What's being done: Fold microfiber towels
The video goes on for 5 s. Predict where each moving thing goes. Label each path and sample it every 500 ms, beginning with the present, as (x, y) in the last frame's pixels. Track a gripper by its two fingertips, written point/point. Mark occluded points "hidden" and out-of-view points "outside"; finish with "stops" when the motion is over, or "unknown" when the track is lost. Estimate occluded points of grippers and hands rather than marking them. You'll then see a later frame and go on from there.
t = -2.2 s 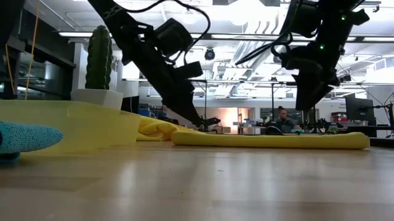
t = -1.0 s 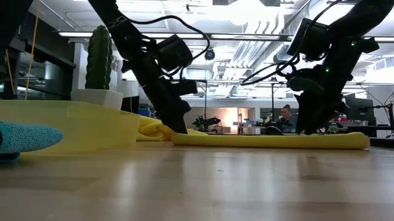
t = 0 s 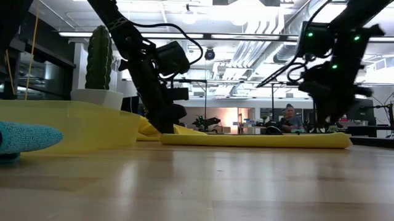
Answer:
yellow microfiber towel: (256, 141) (256, 141) (255, 141) (256, 141) (268, 138) (283, 134) (289, 131) (271, 132) (255, 132) (250, 131) (249, 132)
robot's left gripper: (171, 141)/(171, 141) (171, 141)/(171, 141) (172, 141)/(172, 141) (172, 141)/(172, 141) (182, 133)/(182, 133) (187, 130)/(187, 130) (194, 143)/(194, 143) (199, 143)/(199, 143) stops
robot's right gripper: (322, 125)/(333, 124) (330, 140)/(343, 141) (327, 145)/(340, 147) (335, 147)/(335, 147) (337, 120)/(337, 120) (326, 89)/(326, 89) (295, 95)/(295, 95) (253, 108)/(253, 108) (232, 117)/(232, 117) (221, 115)/(221, 115) (213, 107)/(217, 110)

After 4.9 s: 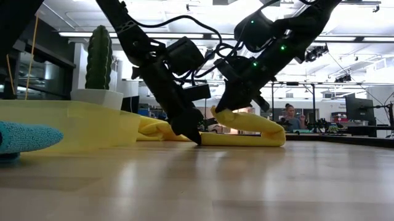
yellow microfiber towel: (249, 131) (249, 136) (249, 136) (249, 136) (249, 136) (249, 136) (249, 136) (249, 136) (249, 136) (245, 133) (240, 129)
robot's left gripper: (200, 143)/(200, 143) (199, 140)/(199, 140) (211, 121)/(211, 121) (219, 112)/(219, 113) (222, 108)/(221, 113) (220, 118)/(219, 124) (221, 120)/(221, 124) (220, 126)/(220, 131) (221, 128)/(221, 131) (223, 119)/(223, 119) (221, 103)/(221, 103)
robot's right gripper: (217, 111)/(219, 112) (215, 96)/(222, 102) (265, 105)/(270, 106) (276, 96)/(281, 102) (273, 91)/(277, 97) stops

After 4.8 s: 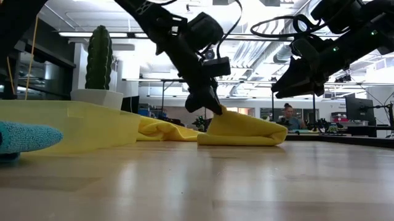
yellow microfiber towel: (241, 131) (239, 126) (223, 131) (223, 132) (223, 133) stops
robot's left gripper: (220, 110)/(220, 110) (218, 98)/(218, 98) (202, 110)/(202, 111) (200, 118)/(200, 120) (200, 120)/(199, 123) (196, 111)/(191, 119) (201, 104)/(203, 111) (212, 122)/(214, 124) (208, 132)/(210, 134) (207, 135)/(209, 137) (207, 135)/(209, 137)
robot's right gripper: (272, 91)/(276, 96) (272, 91)/(276, 96) (273, 91)/(277, 97) (273, 91)/(277, 97) (273, 91)/(277, 97) (273, 91)/(277, 97) (275, 95)/(279, 100) (275, 95)/(279, 99) (275, 94)/(279, 99) (266, 90)/(273, 96) (252, 111)/(260, 119)

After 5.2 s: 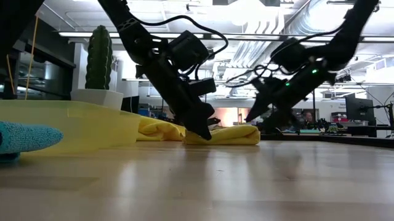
yellow microfiber towel: (222, 136) (220, 136) (222, 136) (203, 109) (170, 71) (115, 68) (96, 92) (93, 104) (90, 109) (87, 116) (84, 124)
robot's left gripper: (207, 135)/(209, 137) (207, 135)/(209, 137) (201, 103)/(202, 105) outside outside outside stops
robot's right gripper: (246, 122)/(256, 130) (235, 136)/(246, 145) (243, 141)/(244, 142) (226, 87)/(226, 87) (190, 42)/(190, 42) (139, 47)/(139, 47) (120, 67)/(120, 67) (125, 74)/(125, 74) (117, 78)/(116, 79) (109, 96)/(109, 96) (107, 94)/(109, 96)

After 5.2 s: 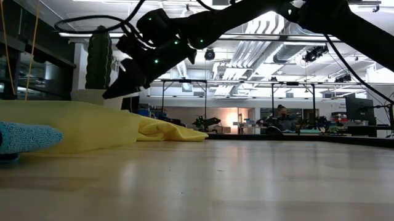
robot's left gripper: outside outside outside (146, 33)/(146, 33) (131, 101)/(131, 101) (121, 119)/(121, 119) (131, 130)/(131, 130) (155, 65)/(155, 65) (163, 88)/(165, 89) (154, 116)/(158, 116) (153, 121)/(157, 121)
robot's right gripper: (108, 95)/(112, 95) (150, 91)/(152, 92) (201, 94)/(202, 95) (242, 25)/(242, 31) (243, 31)/(243, 37) stops

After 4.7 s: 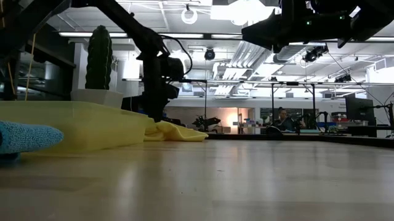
yellow microfiber towel: (164, 131) (165, 131) (187, 117) (220, 123) (222, 131) (223, 136) stops
robot's left gripper: (151, 122)/(156, 122) (159, 121)/(159, 121) (205, 90)/(205, 90) (223, 89)/(223, 89) (237, 118)/(237, 118) (236, 107)/(236, 108) (173, 122)/(163, 126) (168, 134)/(160, 138) (166, 136)/(158, 138) (164, 147)/(155, 150) (161, 144)/(161, 144)
robot's right gripper: (242, 32)/(243, 38) (242, 32)/(243, 38) (245, 51)/(248, 53) (265, 60)/(267, 62) (270, 63)/(271, 67) (269, 62)/(270, 66) stops

